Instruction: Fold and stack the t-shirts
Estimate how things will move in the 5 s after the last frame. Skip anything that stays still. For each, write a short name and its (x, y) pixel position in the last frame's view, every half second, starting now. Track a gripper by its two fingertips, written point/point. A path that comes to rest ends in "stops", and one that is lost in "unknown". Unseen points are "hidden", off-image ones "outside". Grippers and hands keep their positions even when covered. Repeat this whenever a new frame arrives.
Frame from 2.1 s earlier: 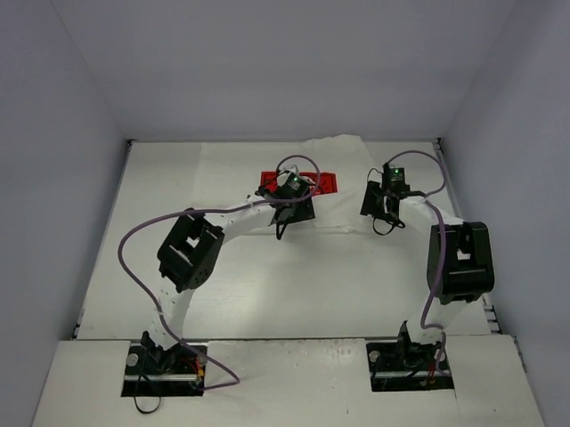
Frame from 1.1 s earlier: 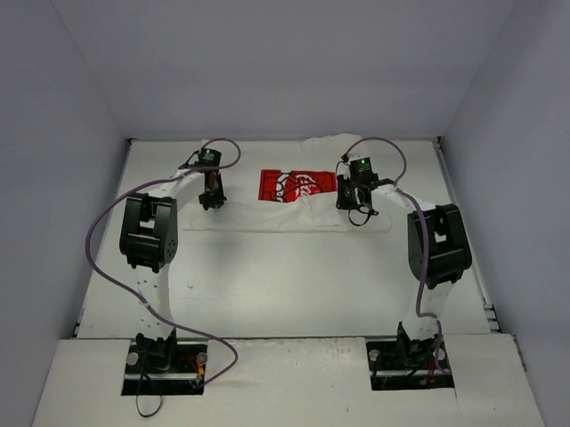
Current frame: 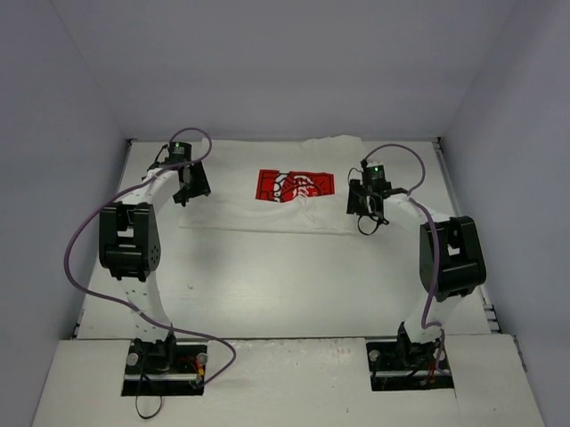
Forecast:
white t-shirt with red print: (283, 188) (283, 189) (281, 207) (281, 216) (281, 216) (281, 216) (281, 216) (281, 216) (281, 216) (283, 215) (284, 212)
robot's left gripper: (190, 201)/(207, 195) (191, 207)/(206, 203) (182, 236)/(196, 231) (177, 179)/(196, 173) (192, 173)/(207, 171) (194, 164)/(209, 163) (192, 166)/(207, 166) (201, 165)/(206, 165) (204, 166)/(206, 166) (204, 166)/(206, 166) (199, 157)/(201, 157)
robot's right gripper: (349, 210)/(362, 212) (337, 209)/(350, 208) (338, 230)/(353, 232) (351, 191)/(369, 192) (352, 180)/(368, 178) (359, 172)/(375, 169) (355, 177)/(370, 174) (357, 170)/(373, 167) (358, 173)/(363, 172) (361, 159)/(363, 158) (364, 163)/(366, 163)

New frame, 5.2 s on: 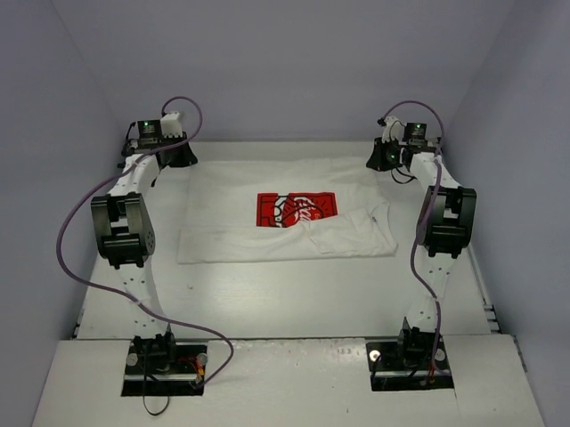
white t-shirt with red print: (285, 211) (287, 217) (288, 219) (289, 221) stops
robot's left gripper: (196, 161)/(197, 161) (193, 177)/(195, 177) (191, 179)/(194, 179) (189, 195)/(191, 195) (188, 198)/(191, 198) (175, 189)/(190, 187) (262, 163)/(276, 162) (295, 190)/(308, 190) (294, 193)/(306, 193) (292, 195)/(304, 196) (300, 193)/(312, 195)
robot's right gripper: (367, 166)/(368, 165) (375, 177)/(377, 177) (373, 193)/(375, 193) (375, 200)/(377, 200) (375, 201)/(378, 200) (373, 196)/(391, 194) (360, 169)/(378, 166) (340, 169)/(353, 165) (344, 168)/(347, 167) (350, 171)/(352, 170) (347, 201)/(349, 200)

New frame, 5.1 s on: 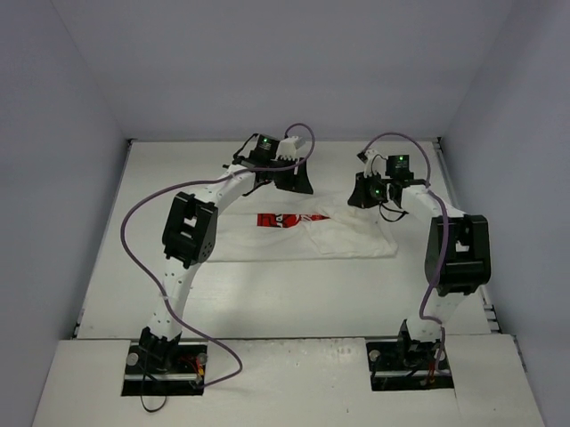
robot's left gripper: (302, 191)/(313, 193) (314, 194)/(325, 198) (322, 203)/(332, 208) (325, 206)/(329, 208) (323, 209)/(326, 210) (311, 198)/(315, 199) (317, 183)/(327, 187) (321, 205)/(329, 208) (330, 209)/(331, 209) (323, 206)/(325, 207) (317, 215)/(319, 215)
robot's right gripper: (347, 202)/(349, 202) (354, 222)/(356, 221) (353, 220)/(355, 220) (352, 221)/(354, 221) (352, 219)/(354, 219) (354, 207)/(356, 207) (354, 218)/(356, 218) (351, 218)/(353, 218) (350, 219)/(352, 219) (352, 217)/(354, 217) (361, 210)/(363, 210)

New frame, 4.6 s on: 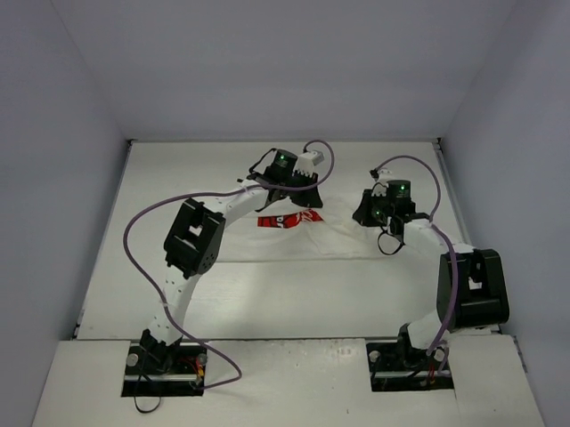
robot's left gripper: (322, 205)/(323, 206) (317, 216)/(318, 217) (320, 222)/(321, 222) (323, 206)/(325, 206) (318, 202)/(320, 203) (316, 199)/(320, 199) (305, 190)/(311, 191) (322, 206)/(329, 208) (280, 197)/(286, 198) (224, 206)/(231, 206) (213, 210)/(220, 209)
robot's right gripper: (353, 215)/(355, 215) (364, 208)/(366, 208) (371, 208)/(373, 208) (372, 211)/(375, 211) (372, 210)/(374, 211) (372, 211)/(376, 211) (368, 209)/(382, 211) (353, 216)/(361, 218) (355, 222)/(365, 224) (342, 213)/(352, 213) (278, 197)/(283, 194)

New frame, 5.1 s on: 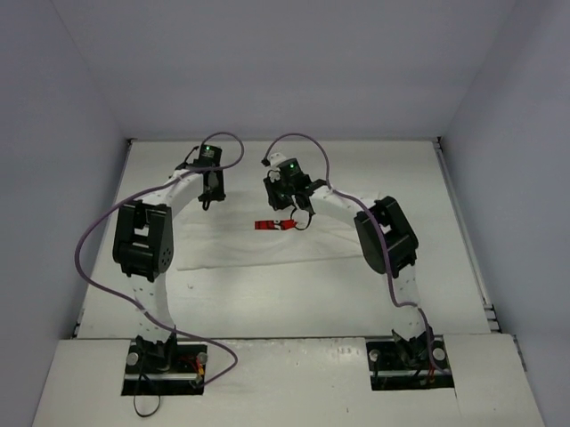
white t-shirt with red print: (284, 227) (284, 227) (283, 226) (283, 226) (284, 225) (280, 230) (289, 230) (294, 230) (314, 229) (309, 228) (308, 228)
robot's left gripper: (211, 201)/(218, 201) (209, 206)/(216, 205) (210, 204)/(217, 203) (208, 203)/(218, 203) (209, 215)/(218, 214) (247, 254)/(257, 254) (237, 241)/(251, 242) (240, 260)/(252, 260) (290, 283)/(300, 282) (255, 268)/(269, 265) (265, 247)/(276, 247)
robot's right gripper: (270, 204)/(275, 201) (263, 214)/(268, 211) (276, 228)/(281, 226) (323, 215)/(336, 216) (327, 212)/(339, 216) (304, 172)/(318, 168) (318, 155)/(337, 154) (313, 177)/(330, 176) (294, 175)/(310, 168) (291, 164)/(317, 152) (362, 209)/(368, 210)

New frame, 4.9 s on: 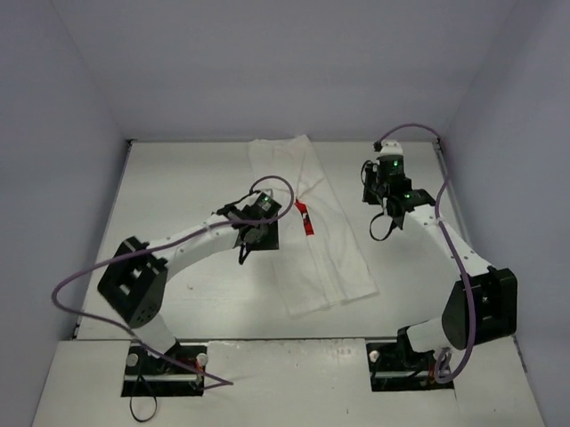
white t-shirt with red print: (309, 228) (300, 227) (291, 226) (288, 225) (288, 225) (288, 225) (288, 225) (288, 225) (288, 229) (289, 228) (289, 204)
robot's left gripper: (262, 247)/(274, 246) (262, 246)/(272, 247) (248, 237)/(258, 237) (228, 242)/(246, 240) (233, 294)/(249, 291) (242, 302)/(256, 300) (249, 306)/(258, 304) (253, 306)/(256, 305) (247, 304)/(249, 304) (243, 282)/(245, 282) (245, 215)/(247, 215)
robot's right gripper: (365, 190)/(371, 190) (337, 259)/(343, 259) (298, 269)/(305, 269) (299, 254)/(325, 252) (331, 286)/(348, 285) (331, 292)/(348, 292) (324, 298)/(336, 299) (327, 299)/(334, 300) (332, 306)/(335, 307) (327, 286)/(329, 286) (334, 224)/(337, 223)

